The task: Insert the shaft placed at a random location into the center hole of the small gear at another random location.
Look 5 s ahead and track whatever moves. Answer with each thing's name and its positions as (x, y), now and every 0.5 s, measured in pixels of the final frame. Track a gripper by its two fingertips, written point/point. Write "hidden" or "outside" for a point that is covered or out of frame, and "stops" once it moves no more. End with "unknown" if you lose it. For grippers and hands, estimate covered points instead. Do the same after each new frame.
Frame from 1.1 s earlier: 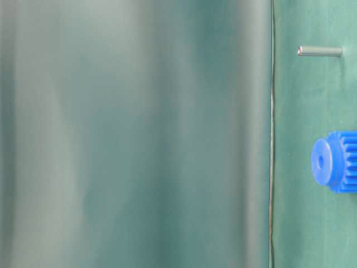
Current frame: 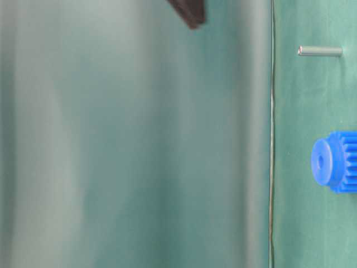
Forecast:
silver metal shaft: (320, 51) (320, 51) (320, 51) (318, 51) (313, 51) (268, 52) (270, 68) (272, 112) (273, 150) (279, 161) (292, 160)
black robot gripper: (194, 27)/(202, 22) (277, 50)/(262, 48) (306, 54)/(291, 50) (300, 54)/(295, 52) (295, 55)/(291, 52) (250, 56)/(247, 53) (252, 73)/(249, 70) (253, 117)/(249, 113) (252, 155)/(249, 151) (258, 166)/(255, 162) (270, 167)/(267, 162)

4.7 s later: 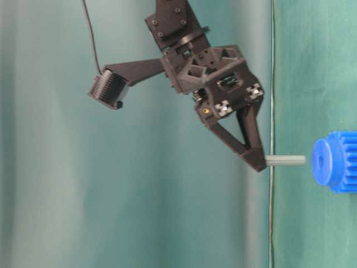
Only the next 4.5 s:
silver metal shaft: (283, 160) (297, 160) (289, 162) (288, 162) (303, 162) (322, 162) hidden hidden hidden (334, 164)
black robot gripper: (262, 166)/(259, 162) (276, 167)/(272, 163) (267, 168)/(264, 164) (266, 169)/(263, 164) (282, 168)/(279, 164) (301, 168)/(297, 163) (319, 171)/(314, 166) (299, 170)/(292, 164) (280, 169)/(269, 162) (264, 168)/(251, 161)

